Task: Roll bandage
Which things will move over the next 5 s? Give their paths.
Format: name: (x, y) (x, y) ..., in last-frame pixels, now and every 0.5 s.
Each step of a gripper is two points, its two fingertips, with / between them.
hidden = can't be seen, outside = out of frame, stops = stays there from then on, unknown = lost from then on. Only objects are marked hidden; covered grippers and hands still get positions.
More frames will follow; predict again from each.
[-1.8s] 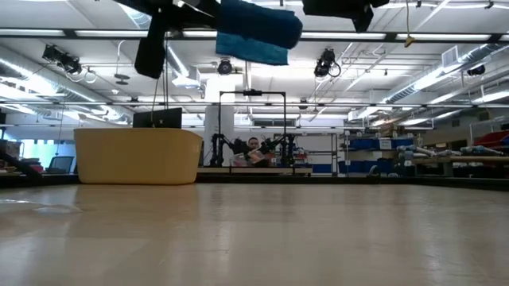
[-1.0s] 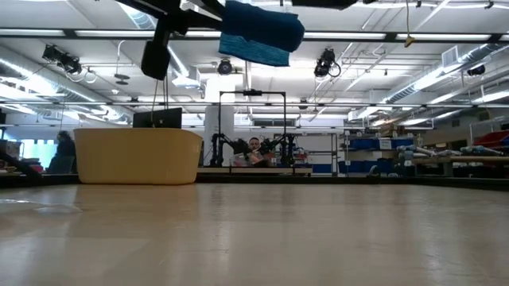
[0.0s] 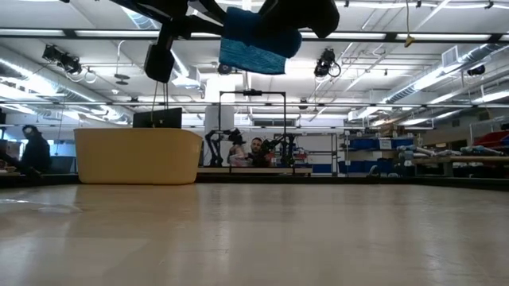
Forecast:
blue bandage roll: (260, 39) (258, 44) (258, 39) (270, 22) (273, 13) (270, 8) (266, 3) (265, 2) (263, 0) hidden hidden
robot's left gripper: (238, 29)/(237, 32) (237, 32)/(236, 34) (238, 27)/(236, 34) (219, 31)/(220, 42) (229, 49)/(231, 43) (214, 45)/(216, 39) outside outside outside outside outside
robot's right gripper: (255, 36)/(257, 24) (251, 44)/(253, 32) (251, 38)/(252, 32) (266, 20)/(267, 15) (265, 4)/(267, 1) outside outside outside outside outside outside

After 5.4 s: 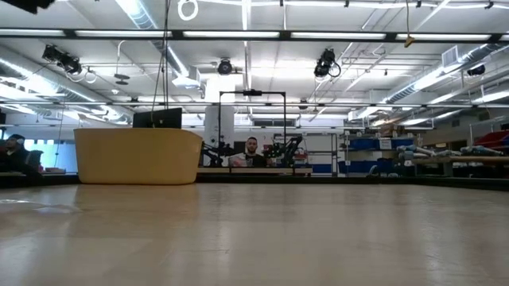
blue bandage roll: hidden hidden hidden hidden hidden hidden (275, 7) (296, 56) (323, 116) (349, 176) (344, 178)
robot's left gripper: outside outside outside outside outside outside outside (277, 64)/(277, 63) (273, 106)/(274, 106) (278, 141)/(279, 141) (279, 141)/(280, 141)
robot's right gripper: outside outside outside outside outside outside outside (286, 85)/(287, 86) (319, 152)/(319, 149) (339, 176)/(336, 172) (336, 174)/(332, 168)

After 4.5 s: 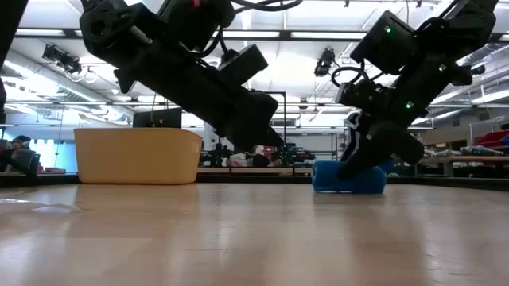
clear plastic zipper bag: (24, 207) (24, 207) (24, 207) (24, 207) (24, 207) (24, 207) (23, 206) (23, 208) (21, 211) (13, 213) (10, 216)
robot's left gripper: (278, 141)/(279, 141) (279, 141)/(280, 141) (279, 141)/(280, 141) (280, 137)/(280, 137) (217, 67)/(216, 67) outside outside outside outside outside outside
robot's right gripper: (339, 176)/(336, 172) (336, 174)/(332, 168) (323, 154)/(319, 150) (333, 164)/(333, 162) (308, 104)/(308, 105) (317, 77)/(314, 85) (329, 61)/(324, 74) (331, 49)/(324, 65) outside (303, 10)/(298, 20) outside/(270, 27)

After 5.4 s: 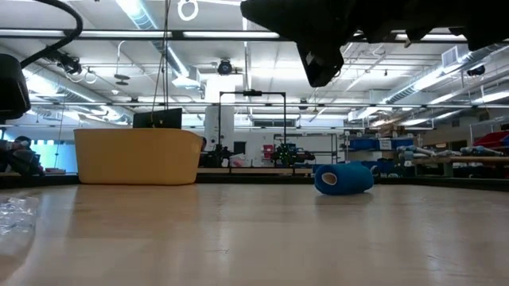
clear plastic zipper bag: (3, 218) (16, 173) (145, 62) (128, 65) (149, 64) (195, 65) (224, 64) (253, 64) (259, 64) (255, 69) (256, 82)
robot's left gripper: outside (33, 130)/(32, 129) outside outside outside outside outside outside outside outside outside
robot's right gripper: outside/(247, 10) outside/(240, 19) outside/(202, 19) outside outside outside outside outside outside outside outside

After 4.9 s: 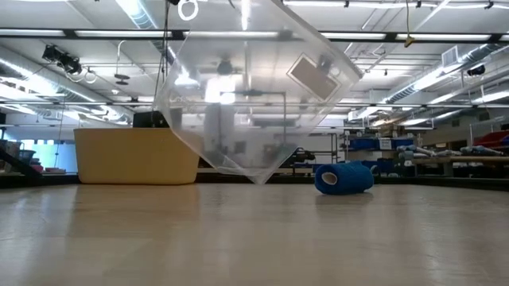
clear plastic zipper bag: (254, 83) (262, 78) (267, 75) (264, 69) (262, 63) (261, 58) (260, 57) (260, 60) (262, 56) (259, 52) (266, 52)
robot's right gripper: outside outside outside outside outside (350, 10)/(349, 12) (373, 21)/(371, 24) (398, 11)/(388, 22) outside outside outside

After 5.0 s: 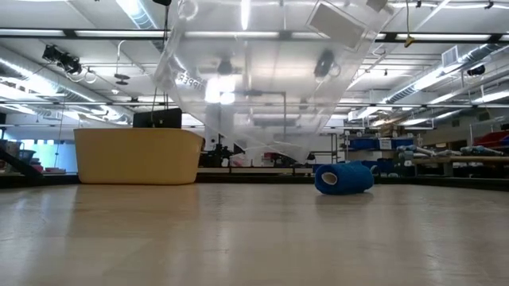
clear plastic zipper bag: (266, 52) (257, 46) (244, 49) (260, 53) (244, 50) (225, 47) (209, 45) (202, 48) (209, 60) (217, 71) (234, 85)
robot's right gripper: outside outside outside outside outside outside/(247, 1) (237, 20)/(238, 20) (246, 19)/(246, 21) (246, 18)/(243, 26) (250, 26)/(242, 24) (244, 36)/(235, 35)

